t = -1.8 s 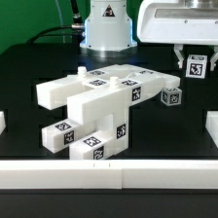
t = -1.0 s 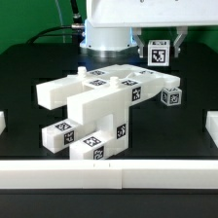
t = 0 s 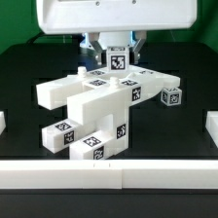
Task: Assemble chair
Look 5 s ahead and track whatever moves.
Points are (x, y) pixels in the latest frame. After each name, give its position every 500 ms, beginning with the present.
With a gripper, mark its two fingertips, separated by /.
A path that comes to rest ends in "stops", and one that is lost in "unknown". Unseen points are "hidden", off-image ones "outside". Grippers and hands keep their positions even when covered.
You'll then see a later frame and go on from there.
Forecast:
white cube nut with tags: (118, 59) (115, 65) (114, 69) (112, 72) (109, 73) stops
white chair with tags: (103, 104) (103, 104) (103, 104) (101, 104) (99, 104) stops
gripper: (108, 64)/(127, 63) (103, 70)/(122, 70) (105, 74)/(124, 74) (101, 76)/(120, 76) (100, 76)/(119, 76) (100, 76)/(119, 76) (102, 75)/(119, 77) (105, 74)/(119, 79) (110, 74)/(118, 79) (105, 71)/(126, 82) (98, 72)/(133, 81)

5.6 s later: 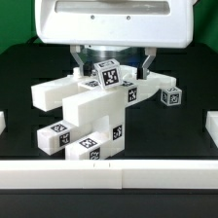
white cube nut with tags: (108, 74) (109, 73) (110, 73) (110, 73) (108, 74) (110, 74) (112, 74) (115, 74) stops
gripper: (91, 75)/(137, 78) (87, 78)/(133, 76) (98, 78)/(119, 76) (99, 77)/(118, 77) (100, 76)/(118, 78) (105, 76)/(120, 80) (110, 75)/(120, 81) (115, 75)/(120, 81) (114, 72)/(126, 86) (106, 74)/(134, 85) (99, 76)/(141, 83)

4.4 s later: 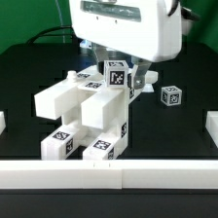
white cube nut with tags: (116, 74) (116, 74) (116, 74) (116, 74) (115, 74) (115, 74) (116, 74) (118, 75) (121, 75) stops
gripper: (108, 74)/(132, 86) (100, 76)/(139, 84) (95, 78)/(141, 81) (91, 80)/(138, 79) (105, 80)/(124, 80) (106, 79)/(125, 81) (107, 78)/(124, 82) (111, 78)/(123, 83) (115, 78)/(122, 83) (109, 76)/(131, 86) (102, 76)/(139, 85)

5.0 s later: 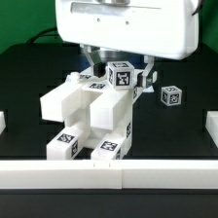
gripper: (102, 76)/(139, 85) (97, 79)/(142, 82) (95, 81)/(141, 81) (108, 81)/(127, 81) (109, 80)/(127, 82) (110, 79)/(125, 83) (115, 79)/(124, 85) (118, 79)/(124, 86) (110, 77)/(137, 88) (103, 79)/(144, 85) (98, 81)/(144, 82)

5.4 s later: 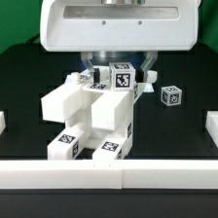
gripper: (97, 82)/(138, 81) (108, 82)/(127, 82) (109, 81)/(127, 83) (113, 81)/(127, 85) (118, 80)/(125, 86) (122, 80)/(124, 86) (118, 77)/(131, 90) (110, 79)/(139, 89) (101, 82)/(145, 87) (98, 84)/(144, 85) (110, 84)/(129, 85)

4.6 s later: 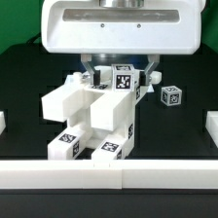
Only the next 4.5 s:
gripper: (97, 84)/(142, 85) (110, 84)/(129, 85) (112, 83)/(130, 86) (115, 83)/(128, 87) (120, 82)/(128, 88) (123, 82)/(126, 88) (123, 80)/(128, 92) (116, 79)/(137, 92) (108, 81)/(143, 90) (103, 83)/(147, 88)

